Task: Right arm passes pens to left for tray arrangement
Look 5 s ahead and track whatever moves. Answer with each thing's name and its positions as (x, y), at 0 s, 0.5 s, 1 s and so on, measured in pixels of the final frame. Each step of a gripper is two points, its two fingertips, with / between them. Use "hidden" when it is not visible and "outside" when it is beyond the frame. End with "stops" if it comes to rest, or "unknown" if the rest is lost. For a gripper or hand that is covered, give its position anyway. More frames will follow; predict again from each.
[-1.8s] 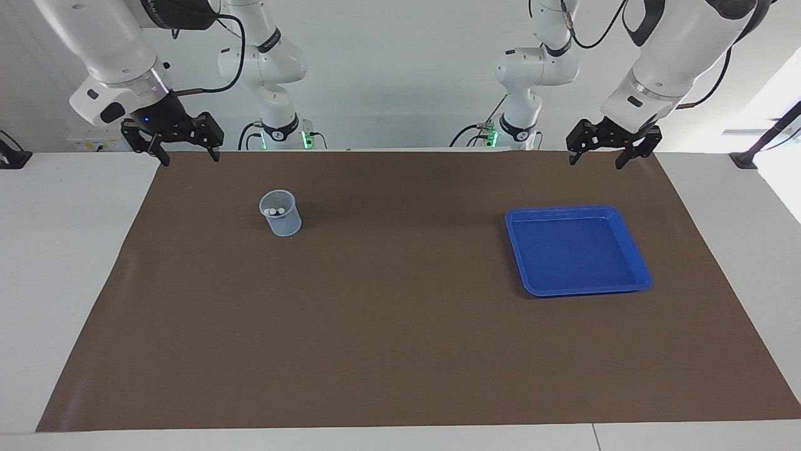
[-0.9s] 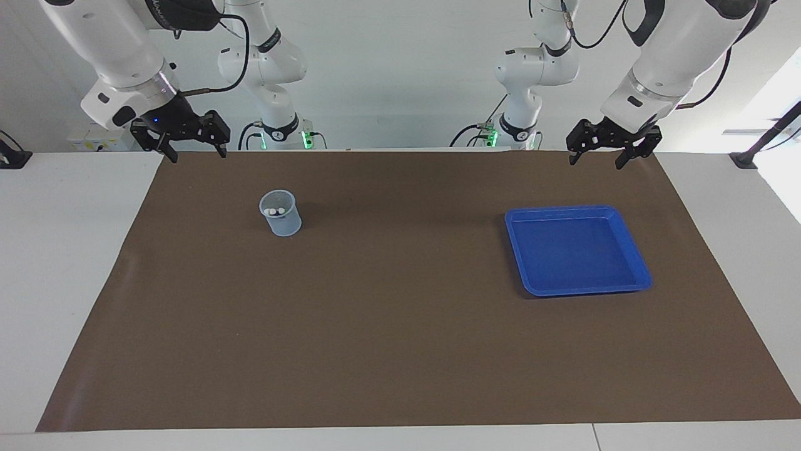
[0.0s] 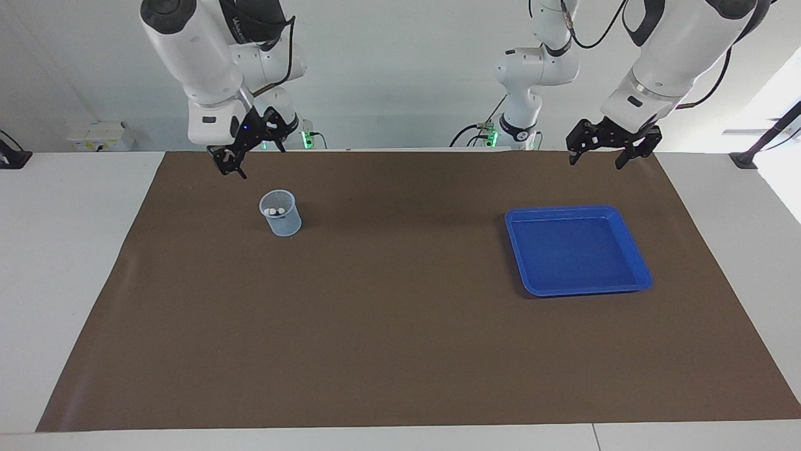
green pen: (280, 222) (280, 222) (280, 222) (280, 222) (280, 222) (280, 222) (280, 222) (280, 219) (273, 202) (295, 185) (331, 178)
robot's right gripper: (268, 193)/(290, 162) (277, 218)/(280, 185) (285, 221)/(285, 195) (286, 218)/(286, 194) (287, 216)/(287, 196) (286, 216)/(286, 196) (286, 215)/(286, 199) (285, 209)/(285, 203) (274, 195)/(276, 188) (286, 173)/(291, 168) (335, 176)/(342, 173)

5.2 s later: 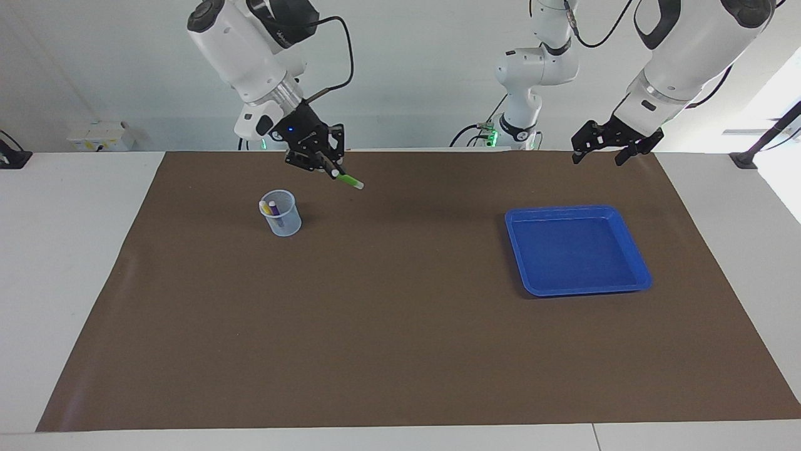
green pen: (347, 179) (418, 174) (459, 163) (471, 162) (471, 163) (471, 163) (471, 163) (470, 164) (469, 166) (468, 169) (471, 183)
robot's left gripper: (565, 161)/(601, 159) (519, 168)/(534, 149) (492, 178)/(486, 148) (479, 171)/(470, 141) (482, 168)/(470, 142) (493, 182)/(476, 159) (489, 187)/(472, 166) (484, 187)/(471, 169) (481, 185)/(472, 173) (477, 181)/(473, 176) (490, 185)/(486, 180)
robot's right gripper: (364, 175)/(370, 172) (410, 169)/(415, 168) (442, 154)/(447, 154) (455, 157)/(460, 156) (455, 157)/(459, 157) (454, 157)/(459, 157) (454, 158)/(459, 157) (454, 158)/(459, 157) (454, 158)/(458, 158) (454, 159)/(458, 159) (427, 157)/(447, 160)

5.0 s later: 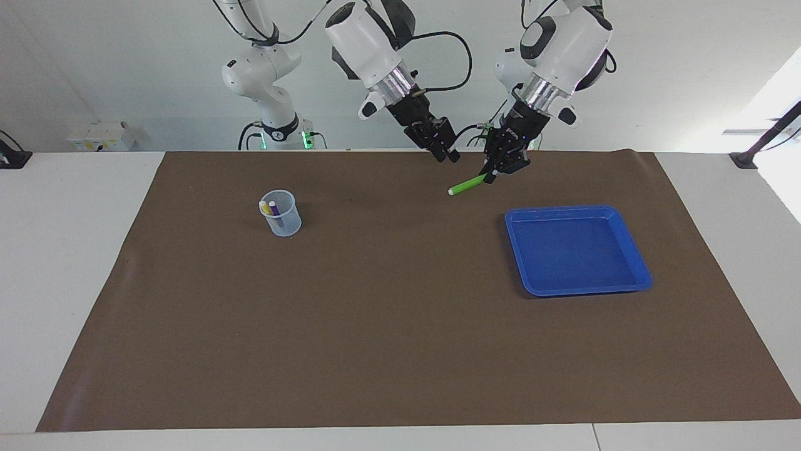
green pen: (471, 183) (500, 196) (543, 212) (559, 226) (547, 234) (542, 235) stops
purple pen: (278, 217) (278, 217) (278, 217) (278, 217) (278, 217) (278, 217) (278, 216) (278, 214) (277, 204) (307, 176) (360, 173)
robot's left gripper: (490, 185)/(487, 181) (511, 194)/(507, 189) (556, 215)/(555, 211) (571, 236)/(576, 234) (549, 242)/(555, 241) (542, 245)/(548, 244) (540, 246)/(546, 245) (533, 249)/(559, 243) (533, 251)/(564, 244) (535, 224)/(565, 215) (524, 194)/(538, 174)
robot's right gripper: (425, 157)/(446, 160) (342, 168)/(376, 163) (282, 189)/(314, 169) (275, 211)/(284, 180) (269, 219)/(269, 192) (272, 218)/(273, 195) (273, 215)/(274, 198) (274, 210)/(274, 204) (269, 188)/(272, 183) (303, 162)/(309, 158) (341, 160)/(347, 157)

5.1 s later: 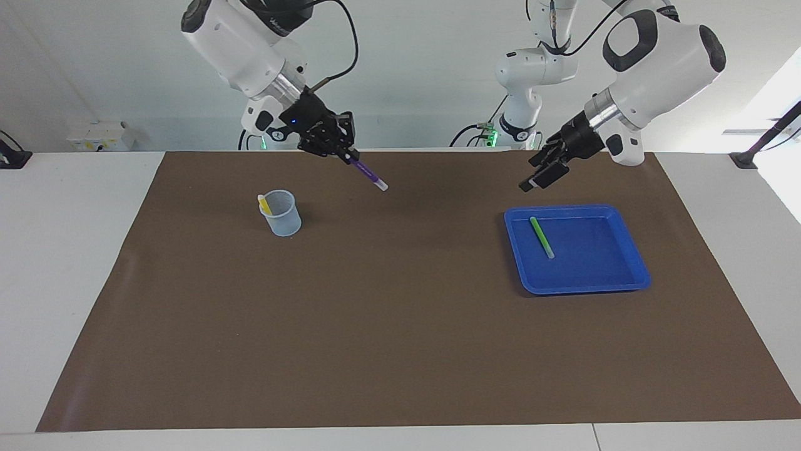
purple pen: (368, 173) (426, 168) (445, 159) (446, 159) (445, 158) (444, 158) (443, 157) (443, 156) (444, 156) (446, 157) (468, 166)
robot's left gripper: (523, 191)/(534, 169) (506, 185)/(498, 157) (479, 177)/(465, 152) (472, 182)/(458, 156) (455, 177)/(444, 151) (448, 171)/(440, 146) (444, 169)/(438, 150) (438, 165)/(435, 153) (438, 163)/(436, 158) (441, 164)/(439, 160) (464, 175)/(462, 170)
robot's right gripper: (352, 161)/(358, 158) (411, 153)/(416, 152) (430, 144)/(435, 143) (431, 142)/(437, 141) (430, 142)/(435, 141) (429, 142)/(435, 141) (429, 143)/(434, 142) (428, 143)/(434, 142) (428, 143)/(433, 142) (410, 143)/(433, 140) (341, 156)/(376, 153)

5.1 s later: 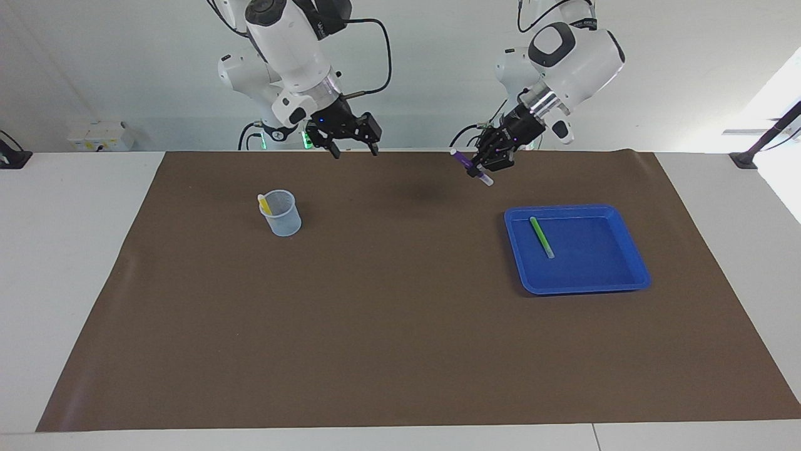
purple pen: (472, 168) (504, 182) (565, 222) (577, 233) (575, 238) stops
yellow pen: (270, 213) (270, 213) (270, 213) (270, 213) (270, 213) (270, 213) (269, 211) (272, 201) (316, 185) (396, 179) (429, 173)
robot's left gripper: (471, 177)/(469, 172) (518, 200)/(519, 197) (560, 227)/(564, 225) (573, 237)/(578, 235) (570, 243)/(575, 242) (565, 244)/(574, 242) (558, 244)/(586, 238) (564, 240)/(593, 235) (551, 223)/(578, 212) (531, 198)/(541, 176) (503, 178)/(501, 151)
robot's right gripper: (330, 158)/(366, 155) (259, 182)/(293, 179) (250, 199)/(278, 198) (251, 202)/(276, 200) (252, 204)/(275, 202) (254, 204)/(273, 203) (259, 204)/(265, 204) (260, 189)/(266, 188) (312, 170)/(318, 168) (390, 162)/(396, 161) (428, 154)/(434, 153)

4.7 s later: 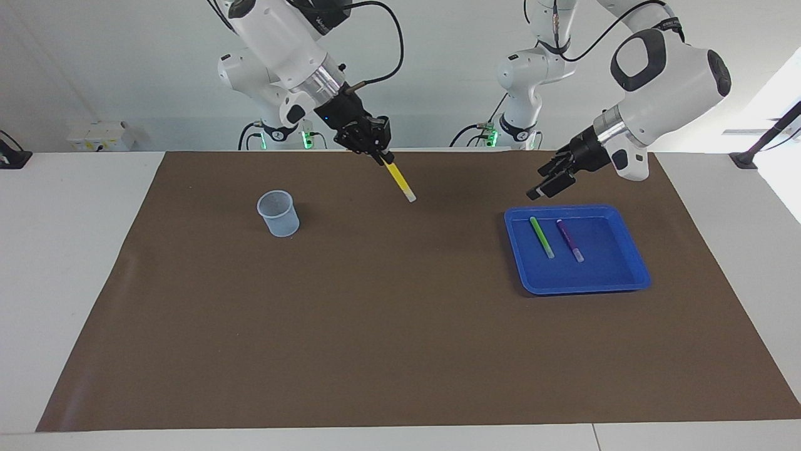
yellow pen: (399, 179) (456, 167) (463, 165) (461, 166) (461, 167) (460, 167) (460, 168) (462, 167) (480, 175) (527, 203) (571, 225)
robot's left gripper: (518, 187)/(520, 162) (498, 178)/(493, 150) (471, 172)/(467, 149) (465, 178)/(460, 156) (462, 177)/(456, 157) (458, 177)/(454, 163) (455, 173)/(454, 168) (457, 174)/(456, 170) (477, 182)/(475, 178) (520, 207)/(518, 203) (567, 228)/(570, 226)
robot's right gripper: (415, 160)/(421, 159) (444, 150)/(450, 149) (451, 149)/(457, 148) (449, 151)/(455, 150) (449, 151)/(455, 150) (449, 152)/(455, 151) (447, 154)/(453, 153) (441, 154)/(456, 152) (392, 165)/(424, 163) (287, 190)/(326, 188) (199, 172)/(244, 174)

